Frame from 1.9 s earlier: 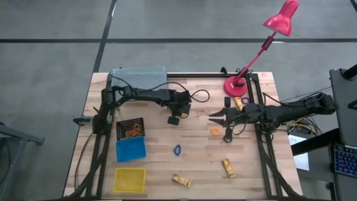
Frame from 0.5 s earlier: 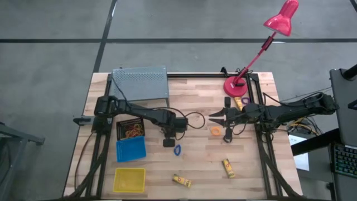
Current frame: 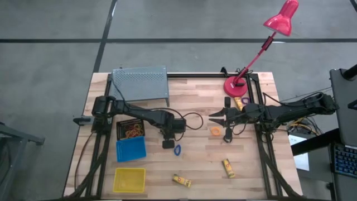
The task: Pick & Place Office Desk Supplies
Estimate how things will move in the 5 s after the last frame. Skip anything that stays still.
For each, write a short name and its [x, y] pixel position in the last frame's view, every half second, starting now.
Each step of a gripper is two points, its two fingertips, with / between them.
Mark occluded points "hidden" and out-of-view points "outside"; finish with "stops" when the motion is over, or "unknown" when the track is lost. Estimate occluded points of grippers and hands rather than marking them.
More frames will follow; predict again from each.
yellow glue stick: hidden hidden hidden [172, 133] [172, 133] [170, 133] [163, 132] [156, 131] hidden hidden hidden
robot's left gripper: [170, 135]/[170, 137] [170, 134]/[170, 138] [170, 132]/[170, 139] [169, 132]/[165, 140] [170, 131]/[167, 139] [169, 133]/[167, 139] [168, 133]/[167, 137] [160, 132]/[159, 137] [137, 138]/[137, 143] [134, 142]/[135, 146] [133, 143]/[135, 148]

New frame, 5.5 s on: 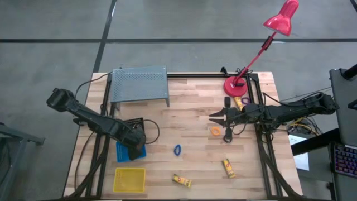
robot's left gripper: [133, 143]/[136, 150] [145, 136]/[148, 144] [147, 120]/[145, 130] [139, 119]/[135, 130] [159, 139]/[156, 150] [178, 164]/[173, 175] [176, 167]/[171, 178] [180, 166]/[178, 176] [183, 178]/[180, 187] [181, 178]/[178, 187] [178, 175]/[174, 183]

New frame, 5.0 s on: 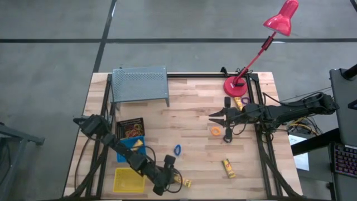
yellow glue stick: [182, 180] [182, 180] [182, 179] [175, 170] [155, 162] [135, 154] [131, 152] [131, 152] [131, 154] stops
robot's left gripper: [178, 175]/[174, 183] [179, 174]/[176, 182] [178, 175]/[177, 180] [169, 166]/[168, 171] [137, 146]/[139, 151] [125, 153]/[128, 157] [124, 153]/[127, 157] [124, 152]/[128, 157] [123, 150]/[129, 157] [139, 138]/[143, 147] [146, 130]/[143, 141]

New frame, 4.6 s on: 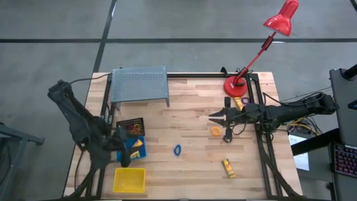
robot's left gripper: [142, 136]/[144, 146] [145, 125]/[142, 136] [138, 114]/[136, 124] [138, 113]/[137, 122] [141, 117]/[141, 127] [142, 118]/[141, 128] stops
robot's right gripper: [209, 119]/[209, 116] [209, 119]/[209, 116] [209, 119]/[209, 116] [209, 119]/[209, 116] [209, 119]/[209, 116] [209, 119]/[209, 116] [208, 118]/[208, 116] [213, 110]/[213, 107] [209, 111]/[209, 108] [218, 107]/[219, 105] [225, 95]/[228, 94]

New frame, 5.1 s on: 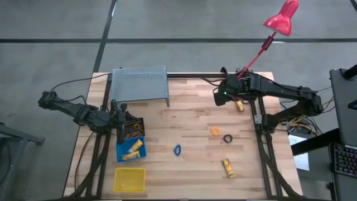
yellow glue stick: [239, 104] [239, 104] [239, 104] [239, 104] [239, 104] [239, 104] [228, 101] [218, 98] [206, 99] [188, 115] [170, 130]
robot's right gripper: [225, 95]/[228, 94] [227, 97]/[233, 95] [235, 100]/[241, 98] [237, 105]/[243, 104] [237, 107]/[242, 106] [236, 108]/[241, 107] [235, 108]/[238, 107] [226, 106]/[229, 105] [206, 101]/[208, 99] [189, 116]/[189, 112] [170, 135]/[170, 132]

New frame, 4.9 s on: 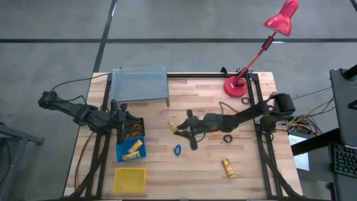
yellow glue stick: [173, 128] [155, 137] [142, 144] [136, 148] [134, 149] [135, 150] stops
robot's right gripper: [174, 133]/[173, 129] [156, 141]/[156, 137] [144, 150]/[144, 145] [137, 152]/[136, 147] [137, 153]/[136, 148] [139, 153]/[139, 148] [138, 154]/[138, 146] [139, 154]/[138, 146] [157, 148]/[157, 140] [186, 138]/[191, 132] [214, 155]/[221, 151]

